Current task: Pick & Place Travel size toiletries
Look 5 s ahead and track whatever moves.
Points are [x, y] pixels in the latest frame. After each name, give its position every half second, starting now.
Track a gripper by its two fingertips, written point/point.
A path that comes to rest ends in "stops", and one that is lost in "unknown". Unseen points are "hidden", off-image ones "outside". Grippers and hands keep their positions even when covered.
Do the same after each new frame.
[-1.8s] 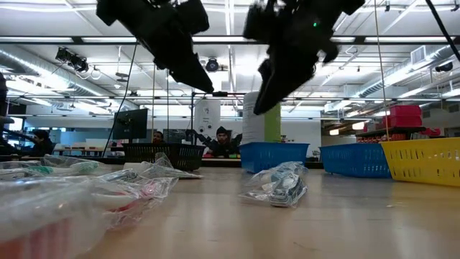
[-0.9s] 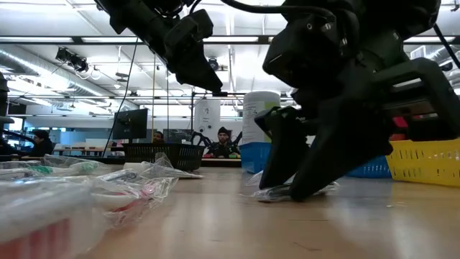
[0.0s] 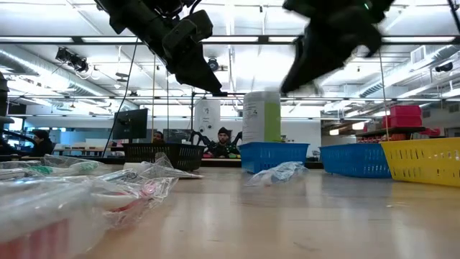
bagged metal nail clipper: [299, 89] [329, 83] hidden hidden hidden hidden hidden hidden hidden hidden hidden
wrapped blue and white toothbrush: [279, 174] [279, 174] [279, 174] [279, 174] [279, 174] [280, 174] [288, 168] [336, 133] [417, 101] [448, 119] [441, 130]
robot's right gripper: [283, 92]/[281, 92] [328, 99]/[330, 98] [347, 149]/[353, 146] [273, 82]/[273, 87] [274, 107]/[265, 111] [286, 172]/[269, 170] [282, 182]/[280, 181] [295, 122]/[295, 122] [455, 94]/[455, 94] outside [439, 147]/[439, 145]

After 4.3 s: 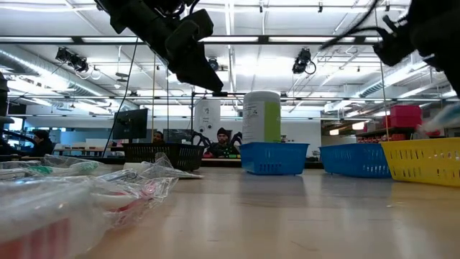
wrapped blue and white toothbrush: [451, 115] [444, 126] [440, 135] [446, 137] stops
small white toothpaste tube: [162, 171] [162, 171] [162, 171] [162, 171] [162, 171] [162, 171] [162, 170] [163, 169] [171, 167] [174, 132] [161, 127]
robot's left gripper: [220, 90]/[222, 87] [220, 91]/[222, 86] [220, 90]/[222, 86] [220, 90]/[222, 86] [211, 97]/[212, 91] [194, 98]/[194, 89] [169, 141]/[168, 137] [153, 176]/[155, 181] [157, 179]/[155, 182] [172, 131]/[172, 132] [156, 128]/[158, 130]
robot's right gripper: outside [446, 143]/[446, 143] [438, 129]/[436, 130] [377, 108]/[378, 110] [263, 71]/[263, 72] [259, 90]/[259, 91] [256, 87]/[257, 88] [249, 70]/[250, 71] [247, 62]/[247, 63] stops

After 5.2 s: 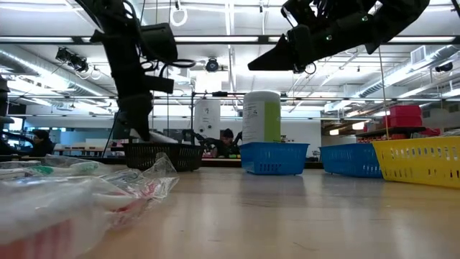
bagged metal nail clipper: [14, 175] [14, 175] [14, 175] [14, 175] [14, 175] [14, 175] [14, 176] [10, 177] [50, 152] [154, 86] [212, 49]
robot's left gripper: [147, 137]/[147, 140] [154, 139]/[155, 142] [179, 117]/[181, 115] [164, 115]/[166, 110] [161, 108]/[163, 99] [127, 115]/[129, 101] [31, 171]/[27, 167] [14, 172]/[7, 167] [18, 193]/[10, 192] [181, 82]/[185, 80] [225, 35]/[229, 32]
robot's right gripper: [248, 67]/[248, 67] [248, 67]/[249, 67] [248, 67]/[249, 67] [248, 67]/[249, 67] [248, 67]/[249, 67] [248, 66]/[248, 67] [248, 65]/[249, 67] [248, 65]/[249, 67] [248, 65]/[249, 67] [247, 61]/[247, 63] [248, 52]/[246, 61]

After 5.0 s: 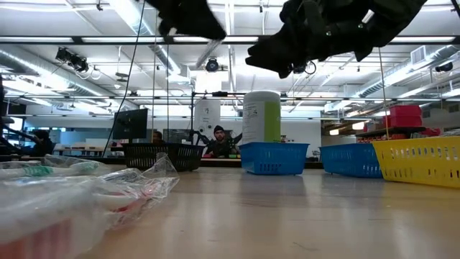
bagged metal nail clipper: [211, 49] [236, 43] [250, 46] [260, 52] [270, 59] hidden hidden hidden hidden hidden hidden
wrapped green and white toothbrush: [49, 169] [49, 169] [49, 169] [49, 169] [49, 169] [49, 169] [49, 169] [49, 169] [49, 169] [49, 169] [85, 150]
robot's left gripper: [221, 38]/[225, 35] [250, 16]/[253, 11] [258, 22]/[261, 18] [259, 28]/[263, 24] [255, 41]/[260, 36] [228, 85]/[234, 82] [211, 102]/[216, 99] [207, 106]/[212, 102] [90, 136]/[93, 137] [51, 177]/[56, 181] [88, 167]/[88, 167]
robot's right gripper: [248, 52]/[246, 60] [245, 29]/[239, 44] [240, 34]/[237, 43] [239, 39]/[238, 41] [252, 62]/[252, 64] [323, 124]/[325, 124] [343, 146]/[345, 146] [325, 137]/[331, 137] [305, 121]/[311, 123] [304, 121]/[310, 123] [279, 89]/[283, 95]

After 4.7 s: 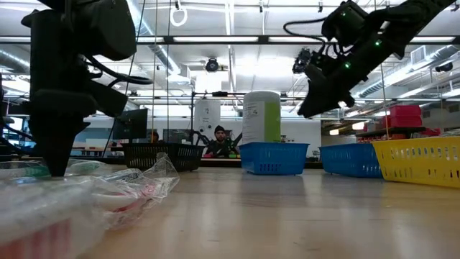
wrapped green and white toothbrush: [49, 169] [116, 133] [184, 97] [217, 80] [224, 76] [227, 74] [225, 76] [231, 90] [305, 95] [379, 95] [424, 105]
robot's left gripper: [55, 179]/[58, 182] [125, 142]/[125, 142] [214, 81]/[215, 79] [231, 75]/[231, 74] [238, 70]/[239, 69] [242, 66]/[243, 65] [242, 66]/[243, 65] [233, 77]/[235, 74] stops
robot's right gripper: [298, 115]/[304, 117] [274, 74]/[275, 81] [263, 61]/[262, 73] [256, 47]/[252, 63] [253, 46]/[250, 57] [251, 43]/[250, 49] [251, 46]/[250, 50] [254, 63]/[254, 66] [300, 57]/[299, 61] [406, 24]/[400, 30] [411, 76]/[410, 77]

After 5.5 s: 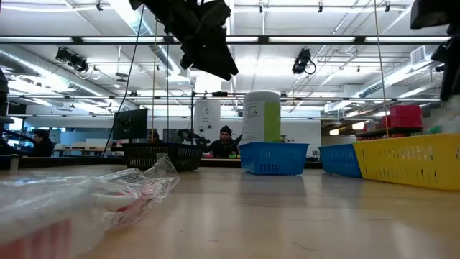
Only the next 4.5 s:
wrapped green and white toothbrush: [438, 127] [450, 132] stops
small white toothpaste tube: hidden hidden hidden hidden hidden [355, 83] [305, 88] [260, 85] [245, 80] [234, 78]
robot's left gripper: [230, 78]/[237, 73] [232, 77]/[238, 70] [234, 73]/[239, 66] [233, 73]/[239, 67] [234, 73]/[239, 66] [234, 72]/[242, 63] [237, 65]/[245, 52] [234, 68]/[244, 56] [235, 67]/[243, 57] [232, 72]/[232, 71]
robot's right gripper: [457, 96]/[446, 101] [399, 34]/[389, 45] outside/[412, 8] outside outside outside [292, 98]/[294, 95] [262, 95]/[265, 93] [246, 80]/[251, 79] [244, 86]/[250, 85]

